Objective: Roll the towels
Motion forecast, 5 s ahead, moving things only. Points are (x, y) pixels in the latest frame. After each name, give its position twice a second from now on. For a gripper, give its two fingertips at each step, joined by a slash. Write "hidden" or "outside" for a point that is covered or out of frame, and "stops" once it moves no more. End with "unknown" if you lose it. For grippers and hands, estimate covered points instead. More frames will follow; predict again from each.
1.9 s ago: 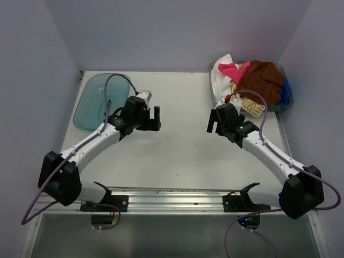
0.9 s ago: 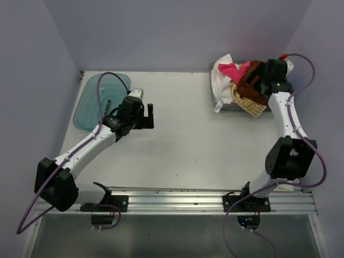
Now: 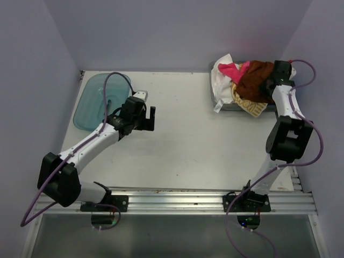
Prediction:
brown towel: (259, 82) (260, 80) (261, 80) (267, 78) (233, 107) (203, 131) (200, 133) (199, 133) (197, 132) (189, 131) (181, 129)
robot's left gripper: (134, 122)/(152, 124) (135, 120)/(153, 122) (135, 120)/(153, 123) (133, 121)/(151, 122) (126, 122)/(143, 120) (124, 118)/(142, 116) (163, 138)/(178, 142) (177, 152)/(188, 154) (183, 150)/(183, 150) (142, 126)/(142, 126) (127, 125)/(127, 125)
robot's right gripper: (261, 90)/(261, 91) (265, 83)/(267, 85) (263, 84)/(263, 84) (271, 56)/(271, 56) (215, 91)/(215, 91) (181, 130)/(193, 131) (206, 135)/(218, 139) (216, 130)/(228, 136) (217, 132)/(229, 138) (216, 130)/(227, 137) (221, 131)/(228, 138)

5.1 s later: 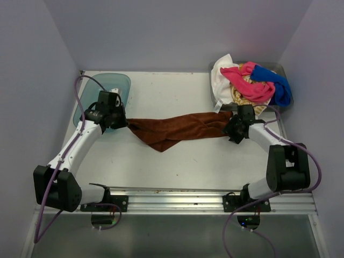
brown towel: (179, 129) (179, 129) (179, 129) (184, 117) (190, 104) (190, 114) (187, 144) (187, 139) (189, 98) (188, 108) (186, 126)
robot's left gripper: (128, 124)/(128, 124) (128, 122)/(128, 122) (127, 122)/(127, 122) (125, 119)/(125, 119) (121, 68)/(121, 68) (125, 113)/(125, 113) (125, 132)/(125, 132) (127, 123)/(127, 123) (123, 75)/(123, 75) (125, 147)/(137, 142) (123, 143)/(131, 140)
robot's right gripper: (222, 133)/(229, 139) (223, 126)/(234, 132) (225, 132)/(228, 133) (229, 128)/(229, 128) (256, 70)/(256, 70) (247, 125)/(247, 125) (248, 143)/(248, 143) (247, 131)/(247, 131) (261, 89)/(261, 89) (238, 150)/(248, 158) (238, 142)/(248, 151)

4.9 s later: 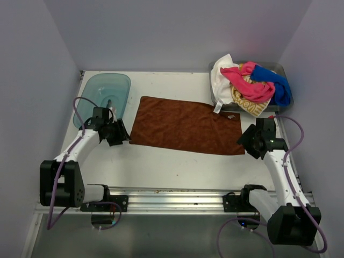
brown towel: (186, 126) (186, 126) (186, 126) (185, 126) (185, 126) (186, 127) (189, 125) (192, 123) (189, 138) (189, 143) (190, 143)
robot's left gripper: (123, 142)/(131, 139) (129, 143)/(136, 140) (134, 137)/(134, 137) (128, 132)/(128, 132) (128, 133)/(128, 133) (128, 132)/(128, 132) (122, 96)/(122, 96) (106, 90)/(106, 90) (113, 100)/(113, 100) (133, 121)/(133, 121) (133, 113)/(133, 113)
robot's right gripper: (238, 143)/(248, 151) (237, 142)/(247, 151) (235, 148)/(246, 156) (236, 149)/(245, 156) (237, 147)/(241, 150) (240, 147)/(240, 147) (262, 113)/(262, 113) (288, 120)/(288, 120) (274, 133)/(274, 133) (249, 132)/(249, 132) (249, 127)/(249, 127)

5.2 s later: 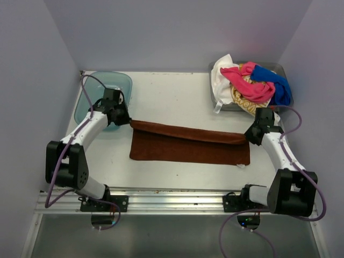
brown towel: (189, 144) (190, 147) (191, 149) (191, 150) (192, 151) (192, 153) (191, 153) (181, 154) (178, 155) stops
robot's left gripper: (131, 121)/(131, 121) (131, 138)/(131, 138) (131, 137)/(131, 137) (130, 145)/(130, 145) (131, 148)/(131, 148) (133, 141)/(141, 139) (148, 144)/(154, 143) (131, 150)/(137, 147) stops
robot's right gripper: (248, 138)/(248, 138) (249, 148)/(249, 148) (253, 153)/(253, 153) (252, 162)/(252, 162) (253, 163)/(254, 163) (249, 153)/(254, 159) (242, 152)/(245, 155) (227, 151)/(231, 154) (235, 146)/(241, 149) (236, 147)/(237, 147) (239, 144)/(239, 144)

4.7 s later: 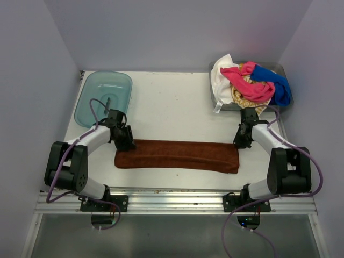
brown towel: (177, 155) (178, 154) (176, 154) (176, 154) (178, 151) (178, 148) (178, 148) (178, 148) (179, 148) (178, 145) (176, 145)
robot's left gripper: (129, 150)/(135, 147) (129, 150)/(135, 147) (129, 150)/(135, 147) (134, 146)/(141, 144) (136, 141)/(142, 140) (134, 135)/(141, 133) (120, 137)/(128, 135) (114, 149)/(123, 145) (126, 145)/(126, 145) (123, 125)/(123, 125) (122, 127)/(122, 127)
robot's right gripper: (238, 147)/(238, 147) (241, 143)/(241, 143) (244, 143)/(245, 143) (235, 139)/(237, 140) (231, 144)/(232, 145) (233, 141)/(236, 143) (233, 141)/(238, 144) (234, 142)/(239, 145) (234, 143)/(239, 146) (233, 146)/(239, 149) (228, 151)/(233, 153)

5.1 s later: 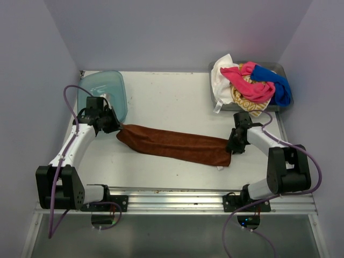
brown towel: (175, 145) (171, 144) (167, 140) (172, 140) (176, 141) (180, 142) (185, 143) (188, 144) stops
robot's left gripper: (122, 127)/(122, 127) (117, 127)/(117, 127) (114, 121)/(114, 121) (131, 122)/(131, 122) (146, 120)/(146, 120) (162, 119)/(162, 119) (188, 125)/(188, 125) (204, 133)/(204, 133) (201, 136)/(212, 138) (179, 129)/(192, 130) (170, 140)/(182, 140)
robot's right gripper: (228, 151)/(232, 153) (222, 149)/(227, 151) (217, 146)/(221, 148) (218, 146)/(222, 148) (223, 150)/(228, 152) (222, 147)/(227, 148) (221, 150)/(226, 152) (221, 150)/(226, 152) (221, 150)/(226, 152) (218, 144)/(224, 146) (209, 141)/(215, 142)

